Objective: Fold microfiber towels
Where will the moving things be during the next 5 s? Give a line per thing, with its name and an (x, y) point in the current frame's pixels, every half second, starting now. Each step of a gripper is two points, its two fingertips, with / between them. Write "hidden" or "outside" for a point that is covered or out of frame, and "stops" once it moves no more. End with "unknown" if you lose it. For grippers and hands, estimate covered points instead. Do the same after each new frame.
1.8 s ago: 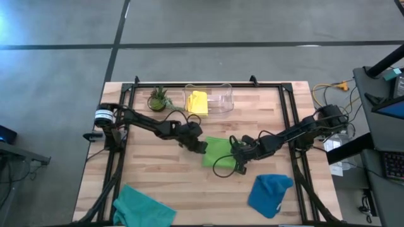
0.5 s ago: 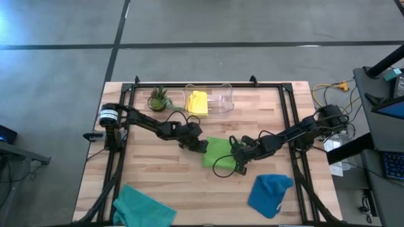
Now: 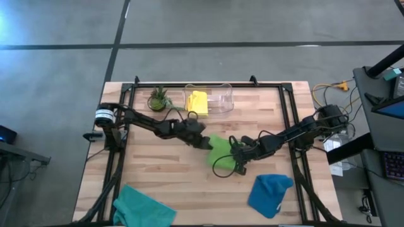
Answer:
green microfiber towel: (224, 153) (225, 152) (225, 152) (225, 153) (225, 152) (224, 152) (224, 151) (228, 151) (232, 152) (233, 152) (238, 152)
robot's left gripper: (213, 149)/(213, 149) (216, 147)/(216, 147) (214, 148)/(214, 148) (214, 148)/(214, 148) (213, 149)/(213, 149) (213, 149)/(213, 149) (214, 149)/(214, 149) (220, 148)/(220, 148) (231, 149)/(231, 149) (234, 150)/(234, 150) (237, 149)/(237, 149)
robot's right gripper: (234, 158)/(234, 158) (232, 158)/(232, 158) (222, 161)/(222, 161) (219, 164)/(219, 164) (217, 155)/(217, 155) (219, 152)/(219, 152) (220, 148)/(220, 148) (236, 146)/(236, 146) (245, 148)/(245, 148) stops

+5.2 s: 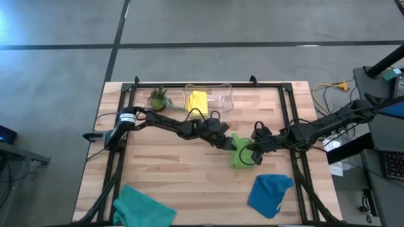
green microfiber towel: (242, 151) (241, 151) (238, 153) (232, 153) (229, 154) (230, 154) (230, 154) (230, 154) (230, 155) stops
robot's left gripper: (237, 149)/(237, 149) (236, 149)/(236, 149) (235, 150)/(235, 150) (226, 152)/(226, 152) (228, 151)/(228, 151) (228, 151)/(228, 151) (229, 150)/(229, 150) (229, 150)/(229, 150) (229, 151)/(229, 151) (233, 155)/(233, 155) (234, 155)/(235, 156)
robot's right gripper: (246, 147)/(246, 147) (242, 152)/(242, 152) (232, 158)/(232, 158) (226, 156)/(226, 156) (221, 157)/(221, 157) (224, 155)/(224, 155) (227, 156)/(227, 156) (225, 157)/(225, 157) (232, 152)/(232, 152) (240, 153)/(240, 153) (238, 154)/(238, 154)

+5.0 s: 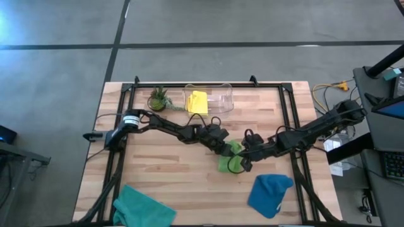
robot's left gripper: (234, 155)/(235, 156) (234, 149)/(237, 151) (217, 151)/(218, 156) (216, 153)/(217, 157) (213, 155)/(214, 160) stops
robot's right gripper: (238, 154)/(238, 154) (238, 157)/(238, 157) (235, 159)/(235, 159) (233, 161)/(233, 161) (232, 170)/(232, 169) (235, 176)/(232, 167) (238, 180)/(235, 172) (238, 176)/(235, 168) (237, 170)/(236, 166) (236, 168)/(236, 167) (234, 166)/(234, 166)

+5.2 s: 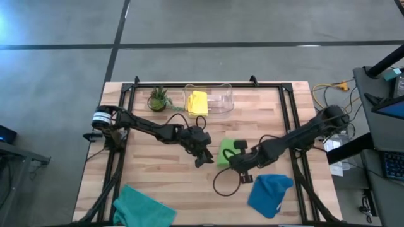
green microfiber towel: (229, 153) (225, 152) (221, 150) (215, 134) (209, 115) (200, 103) (193, 95) (192, 91) (193, 88) (195, 84) (198, 77)
robot's left gripper: (213, 158)/(214, 162) (214, 151)/(214, 156) (205, 140)/(206, 146) (194, 127)/(196, 133) (188, 113)/(191, 119) (173, 106)/(176, 111) (167, 107)/(171, 112) (169, 108)/(173, 113) (170, 108)/(173, 113) (173, 110)/(177, 114) (180, 112)/(183, 116)
robot's right gripper: (233, 164)/(233, 164) (229, 157)/(229, 157) (224, 148)/(224, 148) (218, 128)/(218, 128) (213, 106)/(213, 106) (203, 96)/(203, 96) (194, 87)/(194, 87) (193, 81)/(193, 81) (195, 89)/(195, 89) (196, 72)/(196, 72) (198, 65)/(198, 65)

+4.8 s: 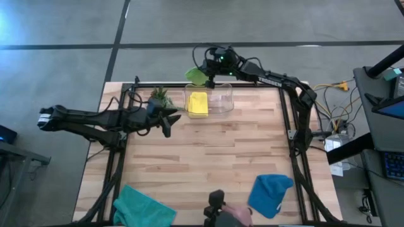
green microfiber towel: (198, 76) (199, 78) (196, 86) (196, 92) (197, 98) (198, 102) stops
robot's right gripper: (199, 69)/(199, 69) (200, 72)/(200, 72) (197, 88)/(197, 88) (199, 102)/(199, 102) (198, 109)/(198, 109) (204, 113)/(204, 113) (203, 109)/(202, 105) (209, 94)/(209, 93) (211, 94)/(211, 94) (205, 91)/(205, 91) (201, 95)/(201, 95)

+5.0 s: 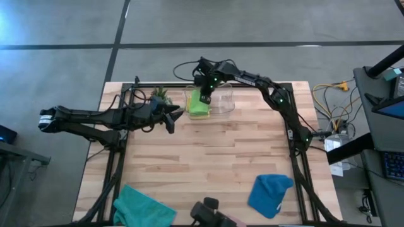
robot's right gripper: (201, 95)/(201, 95) (196, 96)/(196, 96) (202, 93)/(202, 93) (206, 98)/(206, 98) (205, 107)/(205, 107) (204, 113)/(204, 113) (197, 100)/(197, 100) (195, 101)/(195, 101) (193, 106)/(193, 106) (196, 110)/(196, 110) (200, 109)/(200, 109)

